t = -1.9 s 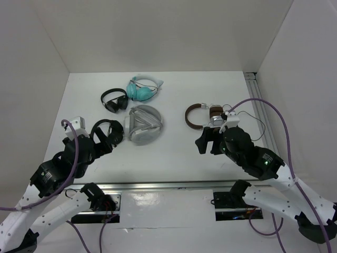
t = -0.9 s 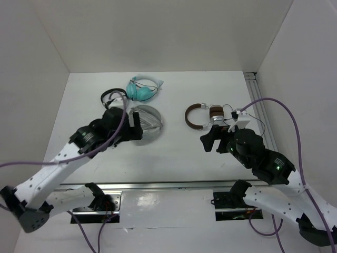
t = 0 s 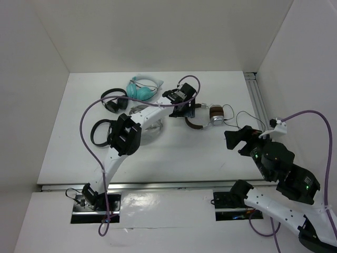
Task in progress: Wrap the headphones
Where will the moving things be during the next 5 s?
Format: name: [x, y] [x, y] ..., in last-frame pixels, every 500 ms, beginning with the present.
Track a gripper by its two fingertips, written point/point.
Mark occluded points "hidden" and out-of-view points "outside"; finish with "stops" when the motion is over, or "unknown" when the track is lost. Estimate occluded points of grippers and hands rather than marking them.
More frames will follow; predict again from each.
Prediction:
brown and silver wired headphones: [205, 116] [204, 118] [186, 110] [137, 82] [134, 100] [135, 102] [134, 100] [134, 99] [140, 111] [155, 137] [165, 164]
robot's left gripper: [176, 117]/[191, 117] [184, 120]/[186, 120] [175, 118]/[175, 118] [110, 79]/[110, 79] [103, 99]/[103, 99] [106, 100]/[106, 100] [106, 96]/[106, 96] [104, 96]/[104, 96] [109, 105]/[109, 105] [130, 116]/[130, 116] [157, 147]/[157, 147]
robot's right gripper: [226, 131]/[244, 135] [224, 134]/[242, 136] [212, 147]/[226, 140] [192, 141]/[203, 129] [170, 138]/[181, 125] [170, 128]/[177, 122] [172, 127]/[176, 124] [176, 137]/[178, 136] [178, 130]/[178, 130] [181, 127]/[181, 127] [184, 132]/[184, 132]

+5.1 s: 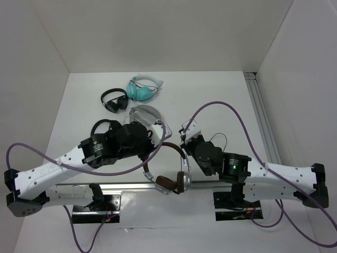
brown and silver wired headphones: [167, 170] [163, 173] [160, 164] [163, 147] [164, 129] [153, 106] [137, 93] [134, 94] [133, 106] [134, 120] [135, 126]
robot's left gripper: [156, 147]/[156, 147] [154, 148]/[154, 148] [145, 141]/[145, 141] [143, 127]/[143, 127] [137, 113]/[137, 113] [121, 103]/[121, 103] [112, 101]/[112, 101] [108, 102]/[108, 102] [110, 119]/[110, 119] [108, 135]/[108, 135] [108, 135]/[108, 135]
robot's right gripper: [184, 132]/[184, 132] [179, 137]/[179, 137] [170, 141]/[170, 141] [163, 142]/[166, 138] [161, 141]/[163, 138] [162, 156]/[164, 153] [160, 166]/[160, 166] [149, 177]/[149, 177] [140, 181]/[140, 181] [134, 171]/[134, 171] [131, 171]/[131, 171]

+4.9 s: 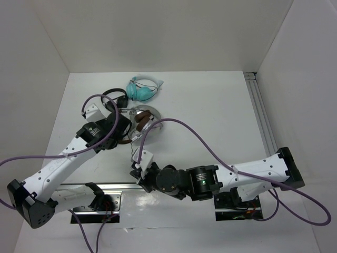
brown and silver wired headphones: [135, 125] [137, 130] [146, 143] [162, 163] [162, 159] [156, 152] [151, 142] [149, 132] [141, 124] [134, 120] [133, 121]
robot's left gripper: [108, 135]/[108, 135] [109, 137]/[109, 137] [121, 141]/[121, 141] [144, 153]/[144, 153] [139, 144]/[139, 144] [132, 136]/[132, 136] [125, 130]/[125, 130] [122, 124]/[122, 124] [113, 122]/[113, 122] [101, 120]/[101, 120] [104, 125]/[104, 125]
robot's right gripper: [131, 173]/[131, 173] [139, 164]/[139, 164] [154, 153]/[154, 153] [176, 116]/[176, 116] [178, 120]/[178, 120] [161, 125]/[161, 125] [151, 133]/[151, 133] [146, 142]/[146, 142] [147, 155]/[147, 155] [141, 175]/[141, 175] [132, 181]/[132, 181]

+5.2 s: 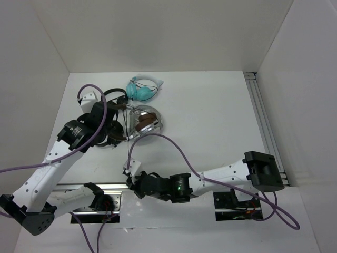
brown and silver wired headphones: [133, 122] [147, 141] [157, 154] [159, 160] [161, 162] [160, 165] [158, 164] [159, 157] [158, 151] [162, 147] [176, 143]
robot's left gripper: [106, 126]/[106, 126] [119, 136]/[119, 136] [136, 148]/[136, 148] [139, 150]/[139, 150] [139, 152]/[139, 152] [140, 150]/[140, 150] [140, 146]/[140, 146] [137, 140]/[137, 140] [136, 136]/[136, 136] [136, 133]/[136, 133] [152, 137]/[152, 137]
robot's right gripper: [127, 184]/[127, 184] [136, 173]/[136, 173] [149, 162]/[149, 162] [166, 150]/[166, 150] [172, 142]/[172, 142] [171, 137]/[172, 136] [172, 137]/[175, 133] [172, 137]/[180, 129] [176, 135]/[188, 125] [191, 127]/[210, 117] [205, 119]/[227, 115]

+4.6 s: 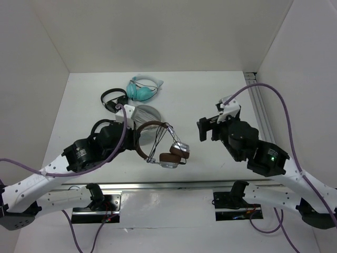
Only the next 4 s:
brown and silver wired headphones: [163, 146] [180, 142] [198, 112] [192, 100] [188, 96] [185, 95] stops
robot's left gripper: [139, 134]/[139, 134] [158, 135]/[158, 135] [178, 107]/[178, 107] [174, 99]/[174, 99] [168, 98]/[168, 98] [166, 96]/[172, 94] [165, 88]/[180, 84] [136, 107]/[155, 106] [85, 145]/[103, 142]
robot's right gripper: [198, 122]/[219, 114] [206, 120]/[227, 117] [208, 123]/[229, 119] [206, 132]/[225, 126] [208, 135]/[227, 128] [206, 137]/[224, 130] [204, 138]/[223, 131] [219, 127]/[236, 121] [239, 136]/[256, 130]

